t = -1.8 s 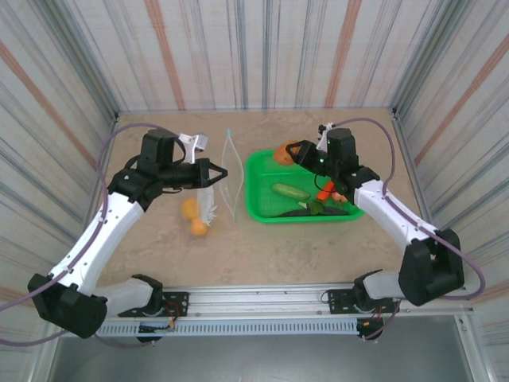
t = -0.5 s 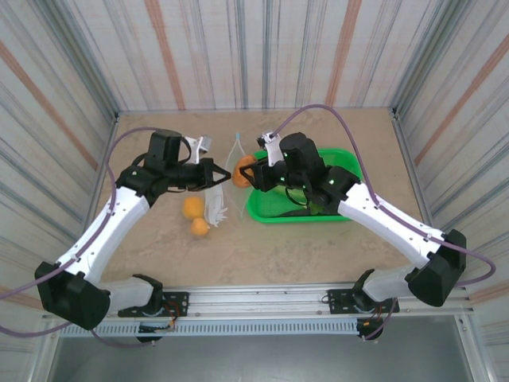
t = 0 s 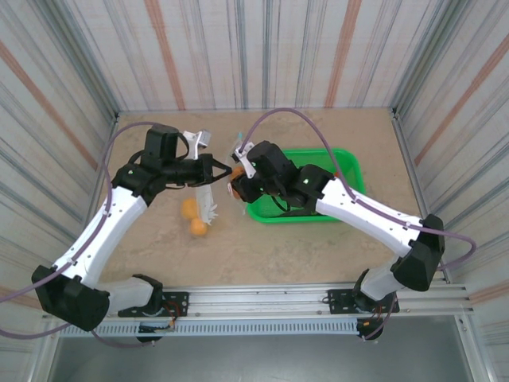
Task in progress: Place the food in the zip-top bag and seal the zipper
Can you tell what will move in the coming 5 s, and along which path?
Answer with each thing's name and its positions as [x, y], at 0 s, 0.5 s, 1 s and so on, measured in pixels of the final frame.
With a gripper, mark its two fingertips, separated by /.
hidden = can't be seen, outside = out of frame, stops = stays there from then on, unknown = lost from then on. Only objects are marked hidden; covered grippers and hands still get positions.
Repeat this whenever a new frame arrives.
orange-brown potato: [239, 181] [207, 210] stops
red-yellow fruit: hidden hidden [340, 195] [340, 195] hidden hidden hidden hidden [306, 150] [247, 158] [234, 168]
orange carrot with green leaves: [325, 192] hidden [325, 192] [325, 192] [321, 190] [315, 187] stops
robot's right gripper: [233, 184]/[247, 173] [228, 188]/[246, 174] [264, 159]/[285, 154] [320, 191]/[342, 195] [327, 197]/[346, 202] [324, 194]/[341, 198] [322, 190]/[344, 194] [326, 188]/[340, 190] [312, 167]/[327, 168] [243, 168]/[256, 164] [230, 178]/[242, 178]

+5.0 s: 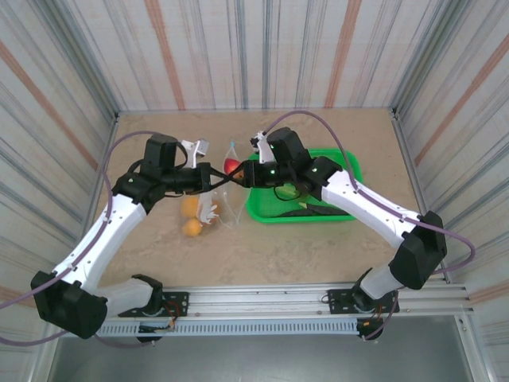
red-yellow fruit: [234, 168] [239, 197] [224, 209] [208, 222] [205, 224] stops
orange carrot with green leaves: [315, 185] hidden hidden [315, 185] [315, 185] [313, 185] [312, 182] [311, 160] [263, 151] [236, 153] [226, 183]
robot's right gripper: [230, 178]/[242, 178] [236, 194]/[256, 191] [237, 191]/[257, 187] [280, 166]/[299, 167] [316, 178]/[332, 191] [307, 180]/[318, 193] [311, 179]/[318, 185] [314, 158]/[320, 162] [259, 151]/[266, 149] [230, 154]/[238, 151] [230, 172]/[241, 168]

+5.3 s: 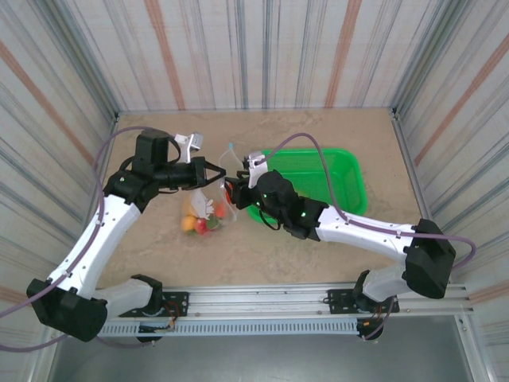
green cucumber: [290, 192] hidden [290, 192] [292, 192] [298, 189] [287, 165] [266, 145] [231, 158] [225, 178] [224, 216] [225, 216]
robot's left gripper: [224, 173]/[224, 173] [221, 172]/[221, 172] [221, 177]/[221, 177] [221, 180]/[222, 180] [222, 183]/[222, 183] [222, 182]/[222, 182] [224, 178]/[224, 178] [218, 170]/[218, 170] [213, 168]/[213, 168] stops
robot's right gripper: [223, 179]/[237, 174] [234, 167]/[249, 161] [278, 182]/[299, 176] [280, 192]/[299, 185] [292, 186]/[302, 183] [294, 160]/[303, 158] [259, 140]/[267, 136] [225, 157]/[232, 154] [217, 162]/[228, 161] [218, 162]/[230, 162] [264, 147]/[277, 149]

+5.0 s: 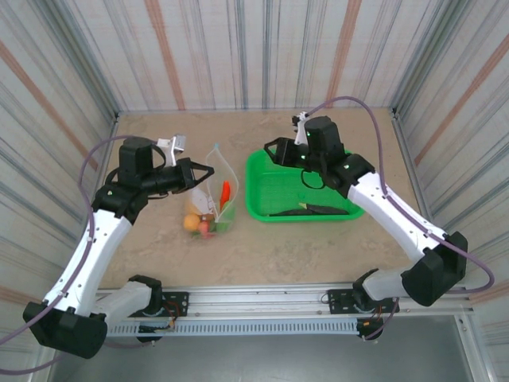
dark purple eggplant: [326, 210] [326, 210] [326, 210] [326, 210] [331, 201] [340, 193] [336, 192] [334, 188] [324, 173] [288, 158] [243, 155]
dark purple eggplant: [293, 213] [293, 213] [293, 213] [294, 213] [301, 209] [307, 205] stops
robot's left gripper: [212, 171]/[212, 171] [214, 177]/[214, 177] [214, 183]/[214, 183] [215, 184]/[215, 184] [215, 184]/[216, 184] [216, 184]/[216, 184] [219, 186]/[219, 186] [219, 185]/[219, 185] [218, 182]/[219, 182] [220, 180]/[220, 180] [221, 171]/[222, 171]
robot's right gripper: [265, 148]/[278, 150] [291, 191]/[309, 187] [286, 212]/[307, 204] [289, 214]/[308, 205] [304, 192]/[318, 187] [308, 183]/[324, 179] [327, 183]/[344, 180] [331, 184]/[335, 184] [327, 153]/[332, 153] [293, 139]/[297, 137] [234, 143]/[237, 139]

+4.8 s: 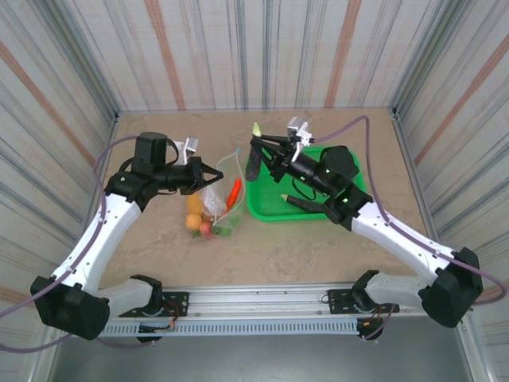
clear zip-top bag: [218, 197] [212, 190] [208, 185] [213, 191] [217, 197] [221, 203] [224, 208] [225, 207] [223, 204] [225, 199] [223, 196]
orange-brown potato: [210, 213] [208, 210] [209, 205] [216, 213] [218, 213] [220, 213] [221, 213] [221, 213] [220, 213] stops
red-yellow fruit: [206, 228] [206, 228] [211, 224] [218, 229] stops
orange carrot with green leaves: [231, 198] [222, 195] [218, 181] [224, 186] [228, 189] [232, 192] [235, 195] [236, 195] [235, 193] stops
green cucumber: [231, 218] [226, 213] [225, 207] [232, 213] [235, 214] [238, 216] [240, 217] [240, 217] [239, 216] stops
dark purple eggplant: [254, 154] [225, 155] [215, 179] [218, 195] [221, 199] [223, 203] [226, 206] [227, 207] [225, 205] [223, 205] [220, 201]
dark purple eggplant: [307, 205] hidden [307, 205] [307, 205] [307, 205] [307, 205] [307, 205] [305, 200] [302, 190] [297, 166] [263, 144]
robot's left gripper: [222, 176]/[222, 176] [210, 162]/[210, 161] [203, 155]/[203, 154] [208, 162]/[208, 162] [227, 176]/[227, 176] [224, 183]/[224, 183] [235, 203]/[235, 203] [230, 200]/[230, 200] [222, 190]/[222, 189] [233, 182]/[234, 182] [227, 169]/[227, 169]
robot's right gripper: [253, 141]/[256, 137] [224, 142]/[228, 139] [205, 160]/[221, 151] [258, 130]/[277, 126] [282, 175]/[303, 170] [278, 195]/[296, 187] [281, 199]/[295, 190] [289, 197]/[295, 193] [286, 178]/[289, 175] [287, 148]/[292, 145] [270, 127]/[273, 125]

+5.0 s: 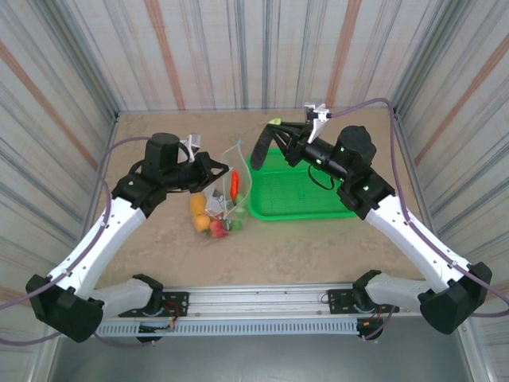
clear zip-top bag: [223, 196] [219, 193] [218, 189] [219, 186] [218, 190] [216, 193] [211, 194] [214, 197] [220, 202] [226, 209] [227, 210]
green plastic basket: [306, 183] [306, 183] [306, 183] [306, 183] [306, 183] [306, 183] [306, 183] [303, 172] [300, 155] [298, 137] [297, 134]
orange-brown potato: [216, 212] [216, 210] [219, 209] [224, 207] [223, 210] [222, 212] [217, 215] [217, 218] [220, 219] stops
red-yellow fruit: [218, 228] [218, 227] [220, 226] [226, 225] [226, 227] [225, 229] [220, 231] [223, 234] [225, 235] stops
orange carrot with green leaves: [234, 189] [232, 188] [231, 186] [233, 182] [228, 184] [224, 185] [219, 186] [225, 189] [232, 192] [239, 196] [240, 197]
dark purple eggplant: [220, 201] [216, 199] [215, 195] [218, 191] [216, 193] [214, 195] [209, 196] [212, 198] hidden hidden hidden
dark purple eggplant: [263, 144] [237, 159] [232, 166] [232, 163] [223, 177] [215, 190] [210, 190] [215, 193] [222, 200] [230, 208] [231, 209]
yellow-orange mango: [199, 205] [197, 205] [198, 205] [203, 203] [201, 207] [198, 210] [192, 215] [197, 215] [200, 215] stops
robot's left gripper: [227, 169]/[227, 169] [221, 162]/[221, 162] [219, 159]/[219, 158] [217, 153]/[218, 152] [216, 154]/[216, 154] [204, 162]/[204, 162] [202, 164]/[202, 164] [207, 169]/[207, 169] [216, 177]/[217, 177] [239, 196]/[239, 196] [237, 197]/[237, 197]
robot's right gripper: [269, 127]/[272, 125] [231, 154]/[234, 150] [236, 148]/[241, 145] [231, 145]/[238, 143] [230, 154]/[244, 151] [266, 150]/[273, 148] [305, 223]/[313, 221] [307, 220]/[316, 220] [302, 169]/[313, 171] [258, 171]/[272, 168] [244, 184]/[256, 181]

